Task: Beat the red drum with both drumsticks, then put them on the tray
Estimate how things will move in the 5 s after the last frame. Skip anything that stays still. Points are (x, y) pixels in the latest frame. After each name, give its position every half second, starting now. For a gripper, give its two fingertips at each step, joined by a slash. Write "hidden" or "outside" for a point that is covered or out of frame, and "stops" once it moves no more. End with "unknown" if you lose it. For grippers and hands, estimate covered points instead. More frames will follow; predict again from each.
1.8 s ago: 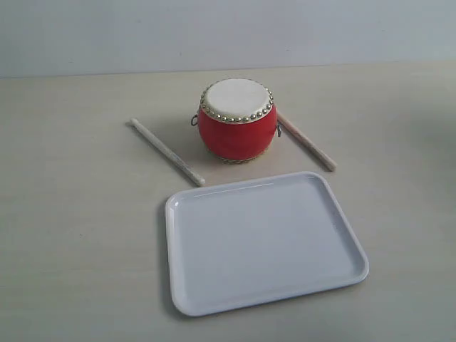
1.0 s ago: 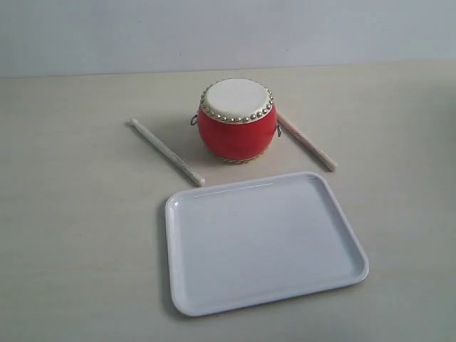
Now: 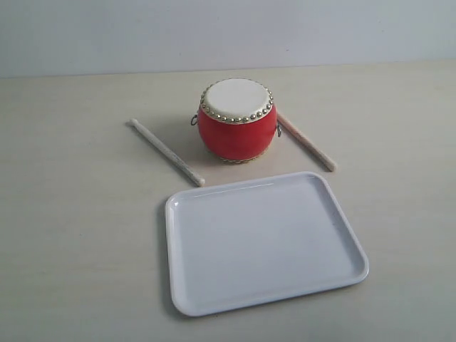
robot's right gripper: outside outside outside outside outside outside (313, 37)/(313, 37) (333, 99)/(343, 94) (324, 138)/(341, 128) (311, 143)/(327, 134) (311, 143)/(326, 134)

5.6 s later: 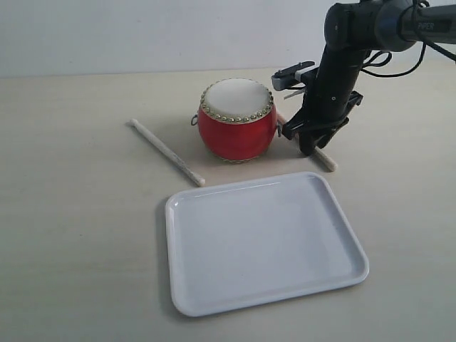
wooden drumstick: (301, 138) (303, 138) (330, 82) (347, 33) (340, 22) (331, 24) (321, 23) (319, 23) (316, 23) (313, 23) (310, 23)
robot's left gripper: outside outside outside outside (62, 111)/(62, 111) (128, 134)/(159, 117) (156, 154)/(188, 128) (166, 178)/(193, 149) (168, 179)/(194, 151) (167, 184)/(193, 156) (164, 186)/(186, 163)
robot's right gripper: (307, 154)/(322, 146) (310, 152)/(318, 149) (342, 129)/(351, 125) (362, 46)/(373, 42) (346, 42)/(357, 38) (331, 45)/(342, 42) (326, 46)/(336, 43) (325, 45)/(336, 42) (325, 45)/(335, 42) (316, 45)/(327, 42) (311, 44)/(322, 43)

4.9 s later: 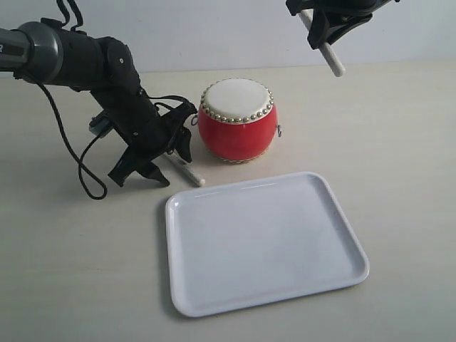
wooden drumstick: (167, 152) (167, 152) (167, 152) (167, 152) (167, 152) (167, 152) (167, 152) (167, 152) (161, 155) (146, 128) (131, 102)
robot's left gripper: (165, 186)/(187, 163) (149, 182)/(171, 160) (161, 170)/(183, 148) (140, 158)/(169, 138) (162, 170)/(189, 150) (166, 171)/(192, 151) (165, 173)/(191, 153) (159, 182)/(186, 163) (167, 175)/(180, 166) (149, 159)/(158, 153) (115, 113)/(125, 113)

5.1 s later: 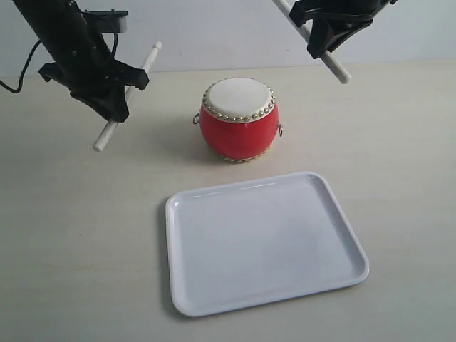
wooden drumstick: (306, 33) (326, 84) (333, 105) (323, 87) (319, 78) (315, 68) (295, 98) (316, 47) (306, 91) (295, 140) (320, 55)
wooden drumstick: (128, 97) (143, 100) (160, 103) (171, 100) (168, 85) (165, 69) (169, 67) (176, 119) (171, 81) (162, 42) (174, 137)
robot's left gripper: (113, 117)/(124, 119) (111, 100)/(120, 104) (134, 139)/(141, 147) (145, 152)/(152, 160) (148, 158)/(155, 166) (136, 95)/(144, 103) (139, 86)/(147, 93) (156, 172)/(163, 178) (151, 102)/(159, 109) (145, 61)/(155, 68) (159, 172)/(167, 178)
robot's right gripper: (311, 53)/(321, 51) (336, 84)/(346, 80) (348, 154)/(357, 149) (339, 77)/(348, 72) (337, 76)/(346, 71) (326, 103)/(335, 99) (297, 156)/(305, 153) (322, 47)/(331, 43) (310, 129)/(319, 126) (301, 191)/(308, 189) (315, 80)/(324, 77)

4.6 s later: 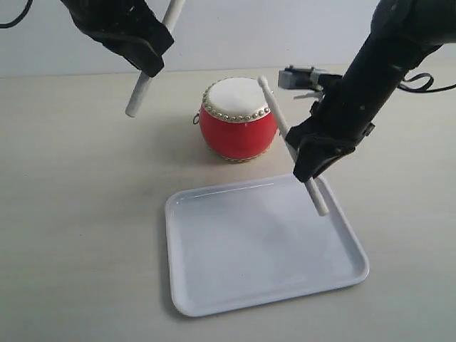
wooden drumstick: (294, 146) (327, 32) (303, 109) (292, 134) (294, 118) (300, 99) (291, 116) (271, 157) (252, 199) (255, 206) (257, 213)
wooden drumstick: (161, 38) (177, 162) (169, 85) (159, 45) (137, 38) (107, 38) (85, 37) (68, 35) (51, 33) stops
robot's left gripper: (148, 68)/(158, 74) (155, 186)/(162, 192) (152, 113)/(160, 120) (139, 69)/(149, 76) (153, 68)/(163, 74) (124, 75)/(134, 81) (54, 79)/(65, 86) (50, 70)/(62, 76) stops
robot's right gripper: (299, 178)/(307, 176) (321, 64)/(330, 61) (304, 123)/(313, 120) (293, 195)/(301, 193) (301, 119)/(310, 116) (330, 126)/(340, 122) (313, 149)/(316, 137) (299, 174)/(296, 163) (294, 199)/(290, 189) (295, 206)/(291, 196) (297, 216)/(293, 206)

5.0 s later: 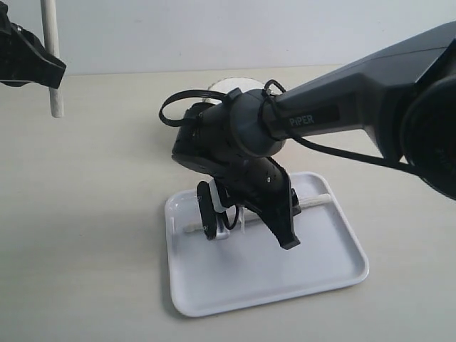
wooden drumstick: (257, 213) (255, 213) (252, 215) (250, 217) stops
wooden drumstick: (51, 33) (51, 33) (51, 33) (61, 34) (92, 34) (81, 18) (86, 27) (119, 37) (136, 42) (145, 43) (148, 45)
robot's left gripper: (52, 69)/(64, 74) (52, 68)/(64, 74) (52, 68)/(64, 74) (52, 68)/(65, 74) (105, 70)/(115, 76) (93, 43)/(102, 44) (110, 48)/(114, 48) (139, 55)/(143, 56) (156, 62)/(161, 65) (170, 68)/(174, 72) (171, 68)/(175, 73)
robot's right gripper: (297, 215)/(293, 205) (298, 212)/(294, 202) (299, 215)/(293, 199) (294, 203)/(288, 179) (258, 161)/(270, 137) (192, 138)/(204, 114) (147, 108)/(162, 82) (146, 105)/(166, 73) (147, 109)/(169, 85) (145, 113)/(163, 93) (155, 114)/(161, 106)

